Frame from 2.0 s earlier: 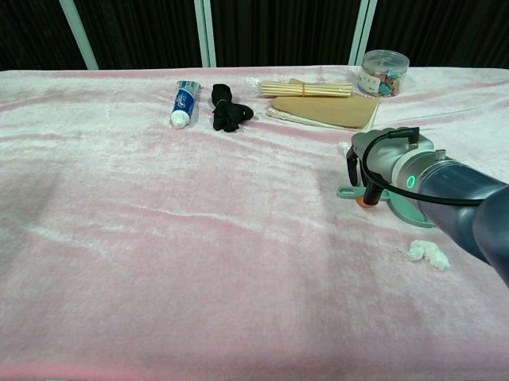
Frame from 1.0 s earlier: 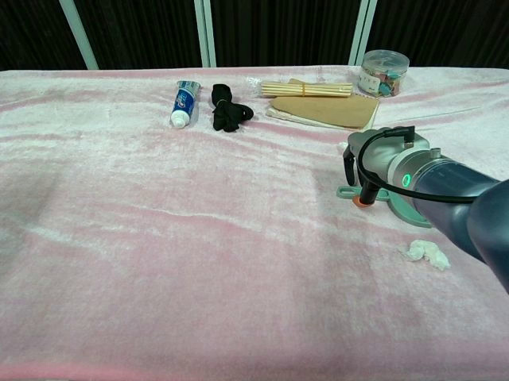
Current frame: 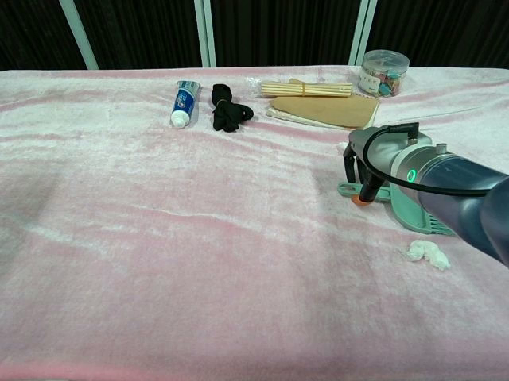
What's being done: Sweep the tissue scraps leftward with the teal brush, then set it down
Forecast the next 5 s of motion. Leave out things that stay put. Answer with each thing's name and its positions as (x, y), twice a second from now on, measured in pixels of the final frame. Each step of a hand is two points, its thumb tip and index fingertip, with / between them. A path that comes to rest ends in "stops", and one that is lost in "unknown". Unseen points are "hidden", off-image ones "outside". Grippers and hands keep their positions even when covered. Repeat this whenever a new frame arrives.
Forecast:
teal hand brush: (410, 201) (416, 182) (456, 181) (469, 203) (467, 232) (431, 242) (386, 227) (345, 187) (364, 190) (338, 221) (325, 169)
crumpled white tissue scrap: (427, 254) (427, 254) (427, 254) (427, 254) (427, 254) (421, 255) (391, 257) (351, 250) (333, 254) (328, 255) (325, 233)
robot hand with orange thumb: (354, 198)/(352, 182) (355, 171)/(352, 154) (402, 157)/(397, 144) (420, 175)/(414, 160) (420, 201)/(414, 183) (383, 200)/(378, 182) (345, 175)/(343, 157) (314, 119)/(316, 101) (332, 128)/(332, 109) (305, 158)/(307, 140) (299, 101)/(303, 83)

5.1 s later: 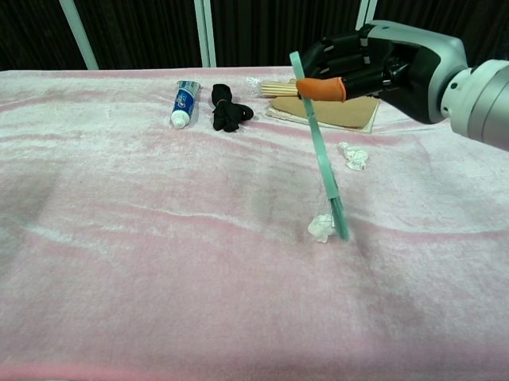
teal hand brush: (323, 154) (350, 112) (350, 109) (354, 128) (324, 127) (297, 105) (340, 118) (358, 170) (345, 207) (305, 182) (298, 117)
crumpled white tissue scrap: (324, 227) (328, 227) (328, 227) (328, 227) (328, 227) (328, 227) (328, 227) (328, 227) (325, 227) (306, 227) (289, 236)
crumpled white tissue scrap: (354, 156) (354, 156) (354, 156) (351, 156) (325, 161) (274, 167) stops
robot hand with orange thumb: (299, 85)/(303, 67) (325, 60)/(329, 46) (320, 68)/(324, 55) (320, 96)/(320, 83) (299, 81)/(303, 68) (284, 46)/(290, 34) (314, 74)/(315, 59) (323, 127)/(321, 112) (306, 160)/(304, 143) (274, 125)/(277, 108) (279, 54)/(286, 38)

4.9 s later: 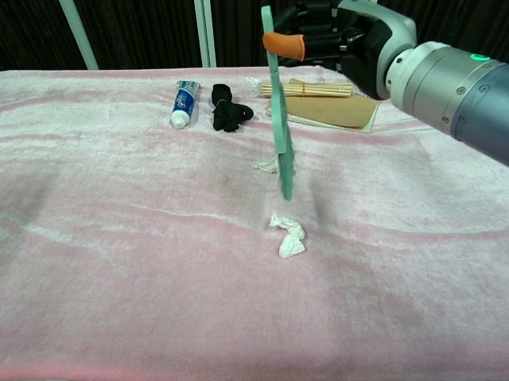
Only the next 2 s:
teal hand brush: (279, 111) (375, 138) (403, 159) (404, 192) (403, 199)
robot hand with orange thumb: (265, 40)/(274, 24) (335, 113)/(333, 96) (355, 161)/(346, 144) (352, 189)/(333, 162) (390, 144)/(362, 88)

